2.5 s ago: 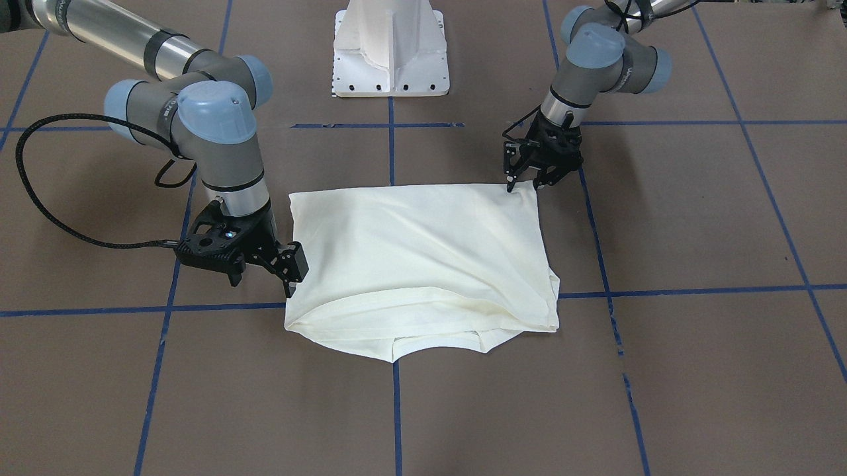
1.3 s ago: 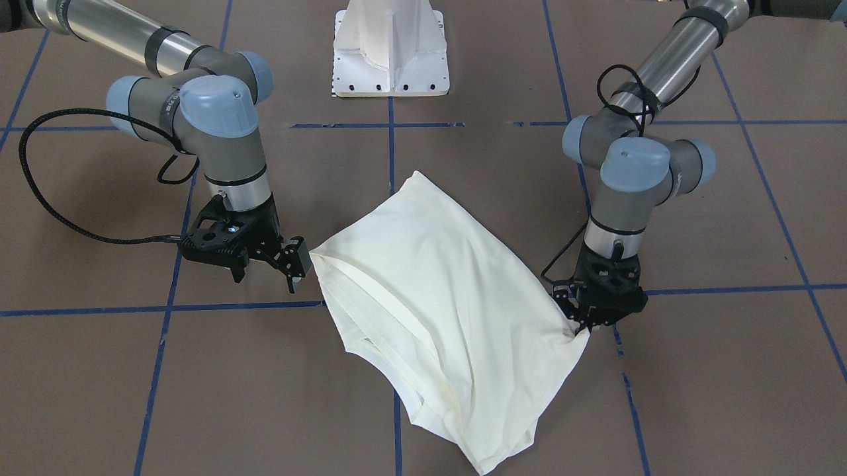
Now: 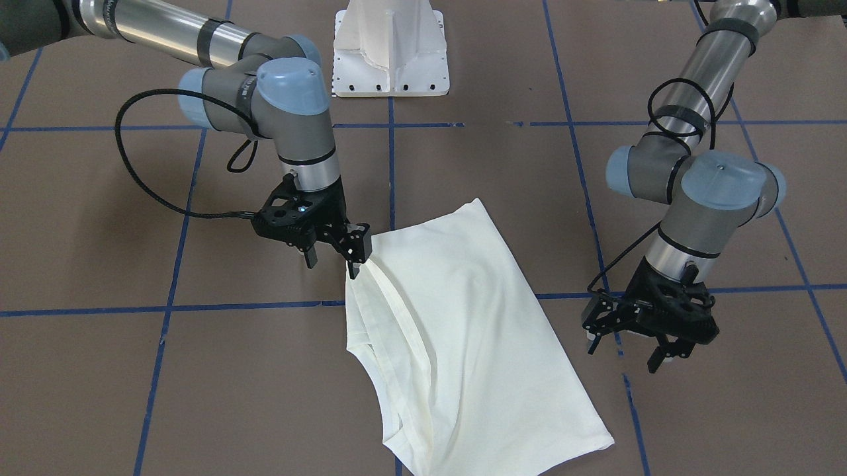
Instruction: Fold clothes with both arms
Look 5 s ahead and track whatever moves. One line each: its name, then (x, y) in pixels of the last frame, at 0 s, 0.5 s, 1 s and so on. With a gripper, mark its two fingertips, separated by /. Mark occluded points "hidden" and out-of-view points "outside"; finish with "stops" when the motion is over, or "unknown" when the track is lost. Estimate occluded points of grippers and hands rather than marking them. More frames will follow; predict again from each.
cream white shirt: (463, 349) (463, 349) (463, 349) (463, 349) (452, 341) (420, 319) (387, 296) (377, 288) (372, 284) stops
robot's left gripper: (647, 372)/(591, 354) (645, 355)/(591, 337) (645, 354)/(591, 337) (645, 354)/(592, 337) (645, 353)/(592, 337) (644, 353)/(591, 336) (642, 352)/(588, 335) (614, 337)/(562, 320) (516, 248)/(472, 234) (457, 166)/(422, 161) (435, 150)/(415, 150)
robot's right gripper: (348, 274)/(306, 263) (382, 290)/(349, 283) (373, 289)/(344, 282) (367, 287)/(343, 282) (353, 285)/(353, 285) (343, 279)/(343, 279) (310, 213)/(310, 213) (284, 176)/(273, 176) (285, 152)/(247, 156) (272, 152)/(234, 156) (270, 154)/(232, 158)

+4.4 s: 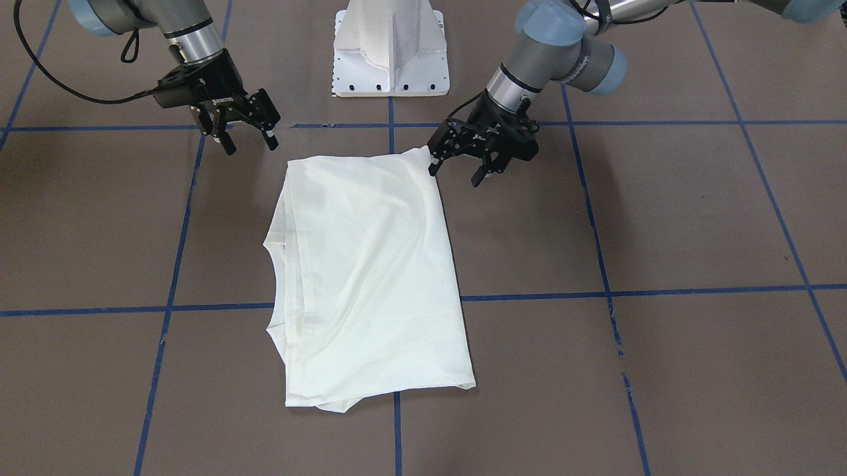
robot's left gripper: (465, 177)/(427, 168) (438, 151)/(416, 151) (432, 150)/(414, 151) (432, 153)/(414, 154) (428, 153)/(412, 154) (425, 152)/(413, 153) (419, 152)/(419, 152) (421, 155)/(421, 155) stops
robot's right gripper: (274, 151)/(235, 155) (270, 154)/(232, 157) (269, 155)/(231, 158) (269, 156)/(231, 159) (268, 156)/(230, 159) (268, 157)/(230, 160) (270, 162)/(234, 163) (294, 180)/(265, 177) (300, 193)/(271, 189) (299, 195)/(275, 191) (303, 189)/(282, 186)

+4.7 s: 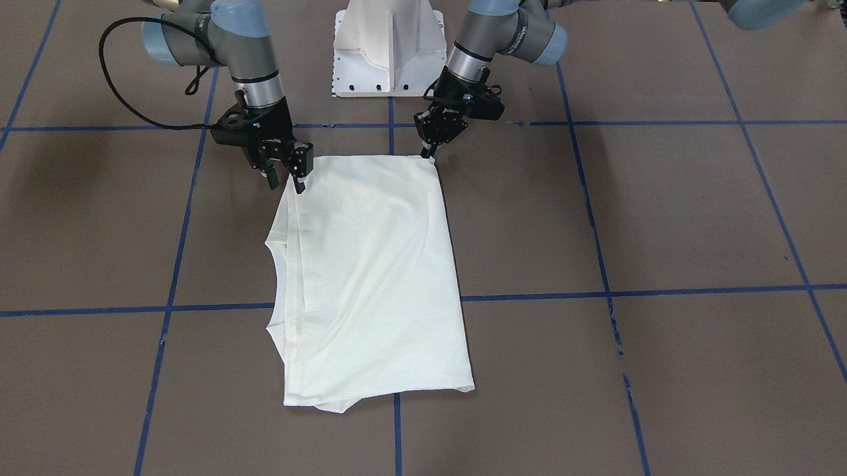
cream white shirt: (369, 282) (369, 282) (369, 281) (367, 270) (366, 254) (369, 232) (372, 213) (371, 234) (370, 248) stops
robot's left gripper: (425, 160)/(425, 159) (425, 159)/(424, 159) (425, 158)/(424, 158) (424, 157)/(423, 157) (417, 100)/(416, 100) (431, 58)/(430, 57) (433, 125)/(432, 125) (431, 187)/(430, 187) (431, 246)/(430, 246) (438, 269)/(437, 269) (456, 260)/(429, 257)
robot's right gripper: (300, 194)/(277, 189) (304, 188)/(283, 185) (301, 187)/(289, 186) (296, 184)/(295, 184) (298, 136)/(297, 136) (293, 99)/(292, 99) (289, 162)/(289, 162) (280, 226)/(279, 226) (289, 280)/(288, 279) (290, 295)/(289, 295) (295, 300)/(278, 294)

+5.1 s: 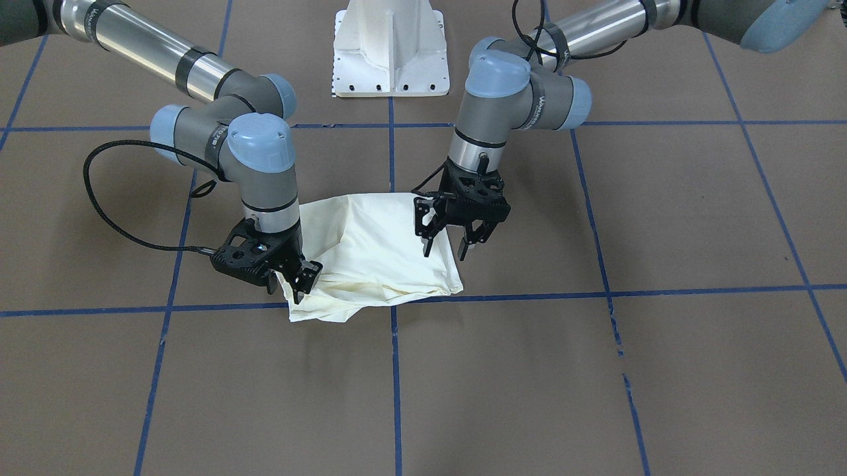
robot's left gripper: (459, 255)/(427, 250) (477, 237)/(429, 224) (477, 235)/(429, 223) (477, 235)/(430, 223) (469, 230)/(424, 214) (439, 211)/(403, 188) (423, 204)/(389, 177) (408, 183)/(376, 153) (402, 164)/(373, 132) (410, 168)/(379, 140) (402, 169)/(371, 149)
robot's right gripper: (300, 299)/(276, 290) (339, 268)/(293, 257) (340, 265)/(296, 257) (284, 313)/(235, 304) (261, 326)/(210, 320) (255, 317)/(204, 313) (253, 316)/(202, 311) (247, 310)/(196, 306) stops

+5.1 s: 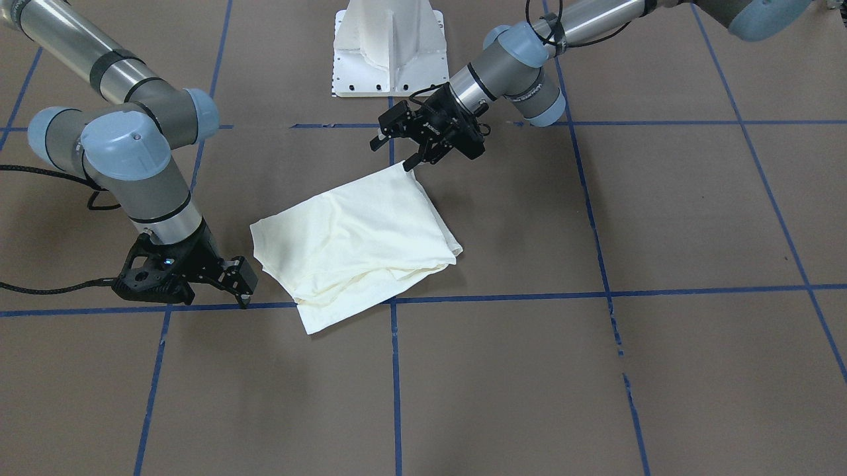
robot's left gripper: (401, 168)/(371, 150) (401, 171)/(372, 156) (403, 174)/(373, 159) (404, 174)/(374, 159) (401, 166)/(368, 151) (430, 142)/(387, 124) (545, 158)/(495, 137) (716, 188)/(660, 168) outside/(790, 171) outside outside
robot's right gripper: (246, 305)/(195, 301) (245, 305)/(195, 301) (245, 305)/(195, 301) (245, 305)/(194, 301) (246, 303)/(195, 299) (218, 295)/(165, 292) (19, 275)/outside outside outside outside outside

